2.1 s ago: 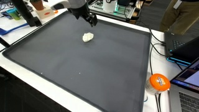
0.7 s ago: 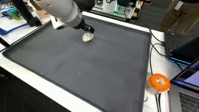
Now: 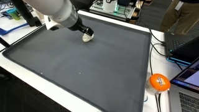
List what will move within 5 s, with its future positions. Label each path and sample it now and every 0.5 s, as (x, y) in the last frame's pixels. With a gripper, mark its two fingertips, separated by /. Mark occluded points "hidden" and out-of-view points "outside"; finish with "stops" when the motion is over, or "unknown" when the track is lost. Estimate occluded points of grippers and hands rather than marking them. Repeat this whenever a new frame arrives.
gripper: (78, 29)/(90, 35) (77, 32)/(89, 38) (77, 36)/(89, 41) (78, 35)/(90, 40) (78, 34)/(90, 40) (79, 35)/(91, 41) (80, 35)/(91, 40) (78, 33)/(90, 39) (78, 33)/(89, 40) (78, 32)/(88, 40) (77, 33)/(86, 41)

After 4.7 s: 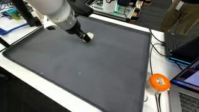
gripper: (77, 34)/(87, 41) (76, 31)/(84, 37) (80, 24)/(90, 29) (81, 26)/(90, 32) (82, 26)/(91, 32) (85, 26)/(93, 31) (83, 28)/(91, 33) (82, 30)/(89, 35) (82, 30)/(88, 35) (81, 31)/(87, 36) (84, 31)/(91, 35)

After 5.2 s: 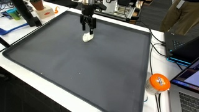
gripper: (84, 31)/(91, 35) (83, 31)/(90, 34) (85, 29)/(93, 32) (87, 28)/(96, 32) (88, 29)/(97, 32) (86, 29)/(94, 32) (88, 30)/(96, 34) (87, 30)/(95, 34) (88, 28)/(97, 32) (90, 29)/(99, 33) (91, 28)/(101, 32)

